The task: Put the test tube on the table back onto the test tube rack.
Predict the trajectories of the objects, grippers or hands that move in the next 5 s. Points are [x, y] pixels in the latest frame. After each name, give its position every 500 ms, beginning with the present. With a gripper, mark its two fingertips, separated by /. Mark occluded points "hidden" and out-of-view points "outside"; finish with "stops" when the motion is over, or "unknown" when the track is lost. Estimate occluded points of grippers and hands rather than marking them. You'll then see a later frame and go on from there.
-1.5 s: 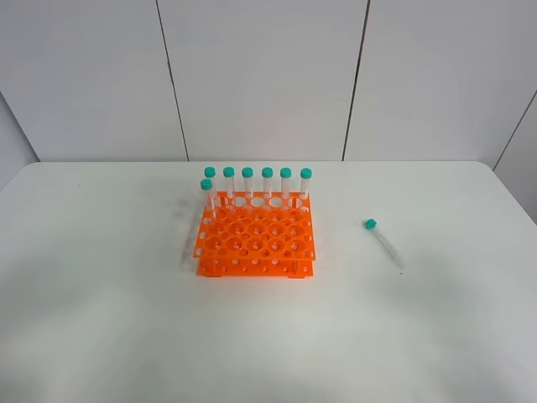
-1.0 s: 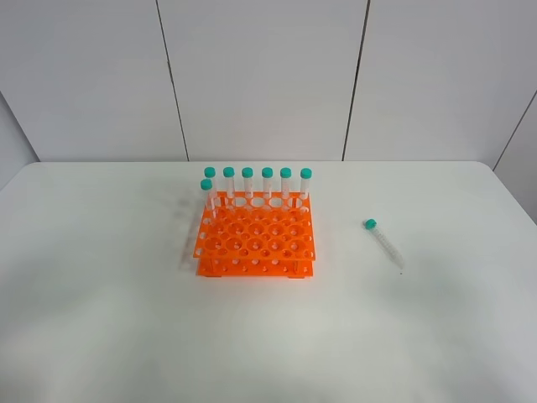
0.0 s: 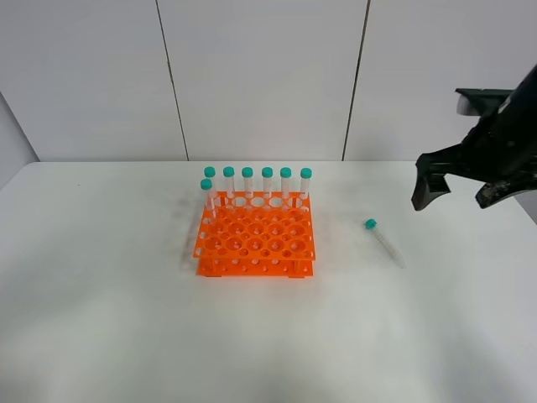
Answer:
clear test tube with green cap: [385, 243] [385, 243] [385, 243] [387, 239] [397, 214] [388, 202] [358, 208] [319, 205] [278, 196] [273, 183] [274, 175]
left gripper: outside outside outside outside outside outside outside outside [63, 154]/[11, 189] [181, 117]/[149, 159] [242, 124]/[209, 165]
right gripper: [416, 209]/[482, 207] [401, 226]/[456, 222] [386, 243]/[431, 237] [377, 251]/[411, 245] [394, 229]/[413, 224] [392, 221]/[403, 216] [367, 232]/[375, 227] [329, 231]/[347, 236] [290, 223]/[320, 243] [283, 213]/[311, 232] [282, 203]/[306, 223]

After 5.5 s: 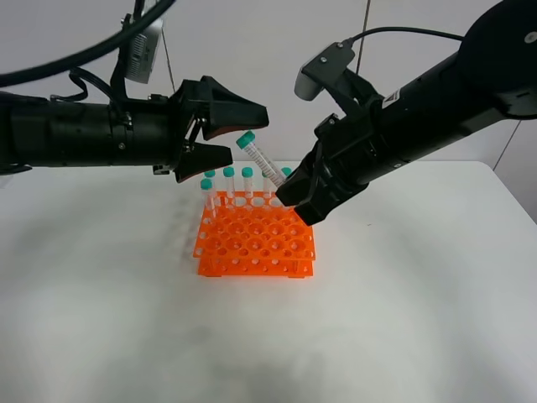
left gripper: [268, 117]/[232, 156] [267, 126]/[240, 155] [269, 111]/[244, 140] [269, 110]/[244, 138] [269, 118]/[248, 142] [268, 124]/[250, 144] [262, 131]/[251, 143] [260, 130]/[250, 142] [255, 129]/[245, 140] stops
right gripper: [282, 202]/[307, 222] [283, 202]/[306, 221] [283, 201]/[305, 221] [284, 201]/[305, 221] [284, 201]/[305, 221] [284, 201]/[305, 221] [284, 201]/[305, 219] [269, 199]/[312, 204] [344, 149]/[395, 143] [444, 150]/[507, 145] [495, 195]/[527, 192]

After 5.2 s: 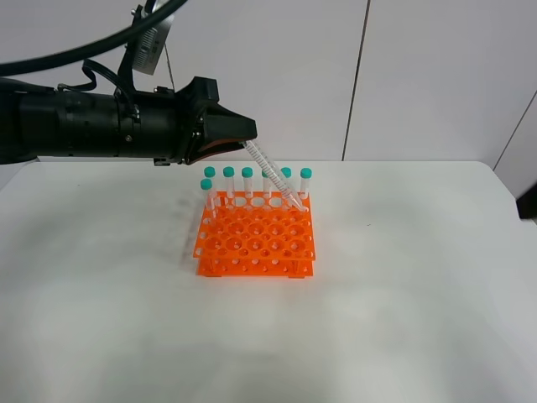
clear test tube with green cap: [274, 174] [273, 174] [266, 172] [258, 170] [222, 171] [207, 177] [230, 187] [231, 196] [230, 194] [229, 194] [230, 198]
left gripper: [256, 129]/[246, 140] [256, 129]/[246, 140] [250, 126]/[239, 137] [243, 123]/[233, 134] [217, 129]/[207, 135] [216, 142]/[205, 138] [247, 162]/[236, 149] [252, 177]/[241, 163] [250, 174]/[238, 161] [249, 174]/[238, 161] [250, 180]/[240, 166]

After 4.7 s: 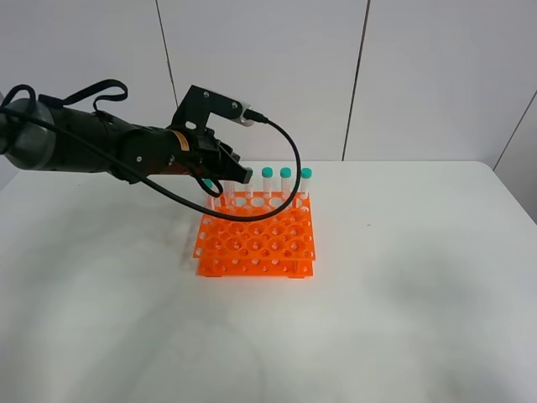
clear test tube with green cap: [230, 196] [230, 200] [231, 201] [231, 201] [230, 200] [231, 204] [231, 207] stops
left gripper: [250, 175]/[239, 162] [251, 182]/[240, 168] [251, 186]/[239, 171] [251, 184]/[239, 170] [250, 182]/[238, 169] [251, 189]/[240, 175] [252, 195]/[240, 181] [251, 198]/[239, 184] stops

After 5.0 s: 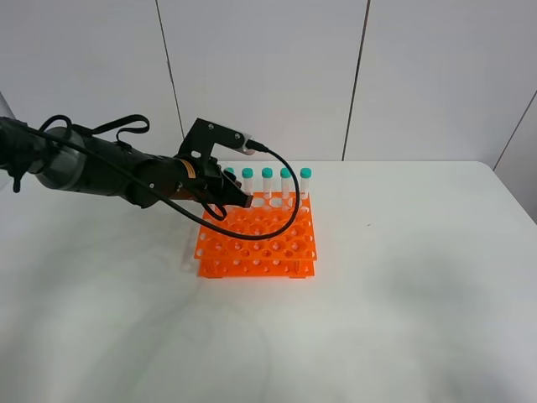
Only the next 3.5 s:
left gripper: [251, 201]/[240, 187] [249, 197]/[242, 177] [211, 160]/[222, 149] [143, 213]/[88, 211] [97, 251]/[37, 251] [50, 289]/[0, 287] outside outside

